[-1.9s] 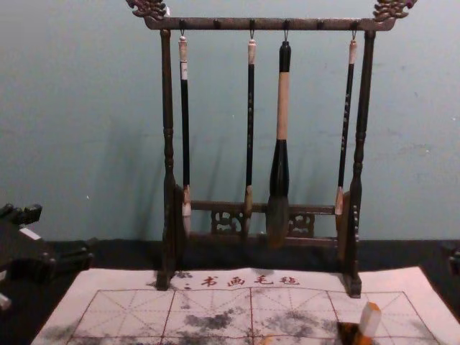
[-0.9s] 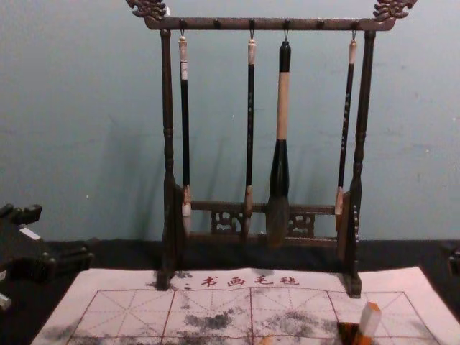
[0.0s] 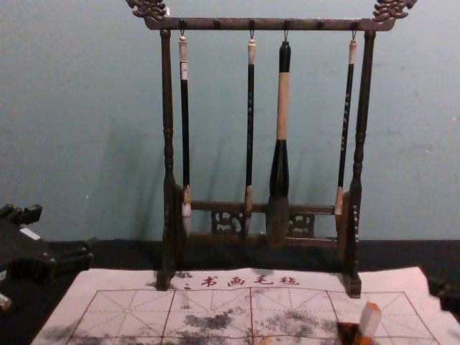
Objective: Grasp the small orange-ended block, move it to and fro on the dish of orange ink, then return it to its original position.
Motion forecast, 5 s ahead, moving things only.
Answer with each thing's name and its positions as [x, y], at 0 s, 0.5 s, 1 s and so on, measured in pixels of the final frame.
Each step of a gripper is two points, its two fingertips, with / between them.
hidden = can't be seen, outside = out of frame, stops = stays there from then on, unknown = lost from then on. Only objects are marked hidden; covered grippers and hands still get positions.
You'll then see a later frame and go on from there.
small orange-ended white block: [365, 332] [365, 332] [365, 332] [365, 332] [365, 332] [365, 332] [365, 332] [364, 333] [362, 325] [360, 315] [337, 310]
robot's right gripper: [436, 275]/outside [392, 306]/[442, 281] [337, 289]/[390, 276] [329, 298]/[384, 291] [337, 305]/[393, 300] [338, 310]/[395, 302] [343, 308]/[389, 302] [357, 307]/[377, 304] [365, 306]/[373, 305] [363, 291]/[372, 290] [363, 235]/[371, 233]

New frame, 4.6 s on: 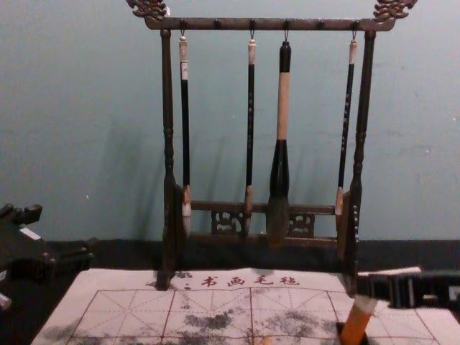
small orange-ended white block: [360, 313] [332, 309] [304, 305] [278, 307] [264, 325] [254, 327] [255, 327] [257, 328] [257, 330] [260, 333] [265, 336]
robot's right gripper: [364, 280]/[372, 279] [358, 228]/[366, 226] [311, 234]/[316, 228] [278, 272]/[282, 265] [261, 300]/[264, 293] [247, 299]/[251, 293] [249, 299]/[253, 292] [251, 300]/[255, 294] [249, 304]/[253, 298] [252, 304]/[255, 297] [260, 305]/[263, 298]

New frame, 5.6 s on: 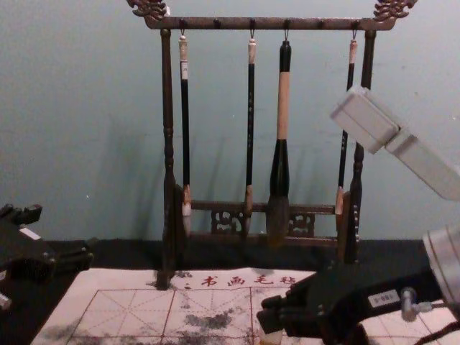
small orange-ended white block: [271, 339] hidden hidden [235, 340] [249, 328] [265, 329] [280, 339] hidden hidden [231, 340] [245, 338]
robot's right gripper: [263, 317]/[267, 310] [249, 331]/[252, 323] [230, 326]/[234, 318] [227, 316]/[231, 309] [241, 302]/[245, 295] [257, 303]/[261, 296] [272, 318]/[276, 311] [259, 332]/[262, 324] [233, 331]/[237, 324] [223, 317]/[227, 310] [231, 307]/[235, 300]

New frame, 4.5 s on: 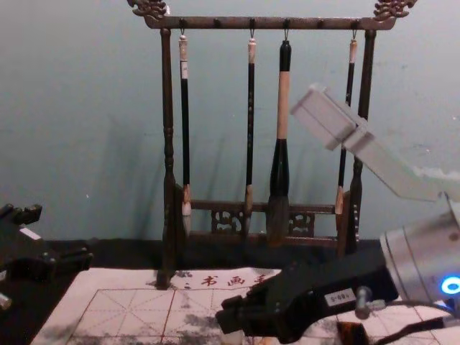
small orange-ended white block: [231, 340] [245, 338] [258, 337] [272, 335] hidden hidden [228, 342] [233, 337] [242, 329] [249, 329] [252, 331]
robot's right gripper: [223, 317]/[227, 310] [231, 307]/[235, 300] [249, 304]/[253, 297] [263, 309]/[266, 302] [259, 323]/[262, 316] [239, 332]/[243, 325] [221, 326]/[225, 319] [220, 313]/[225, 307] [232, 302]/[236, 295] [240, 303]/[244, 296] [245, 303]/[249, 297]

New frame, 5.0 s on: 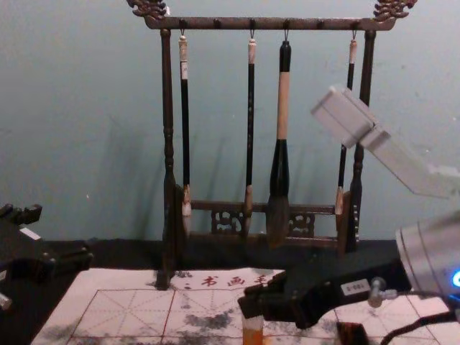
small orange-ended white block: [252, 331] [266, 289] [309, 260] [349, 270] [358, 288] [361, 297] [361, 305] [362, 313] [362, 323] [361, 329] [357, 329]
robot's right gripper: [245, 303]/[249, 297] [253, 260]/[258, 254] [311, 211]/[316, 208] [352, 232]/[358, 228] [357, 253]/[363, 249] [360, 261]/[367, 257] [361, 270]/[367, 266] [360, 277]/[366, 272] [359, 290]/[366, 286] [357, 299]/[364, 295] [354, 298]/[361, 293]

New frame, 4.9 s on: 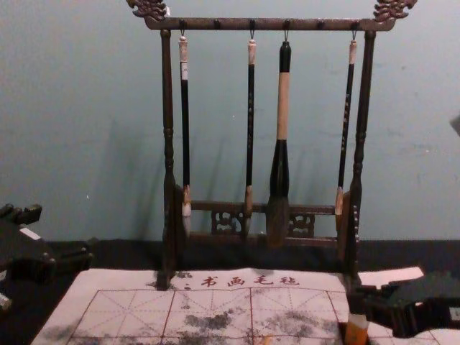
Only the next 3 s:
robot's right gripper: [354, 298]/[360, 293] [351, 299]/[361, 292] [338, 305]/[369, 286] [332, 292]/[377, 266] [383, 230]/[437, 210] [399, 273]/[452, 251] [399, 270]/[453, 248]

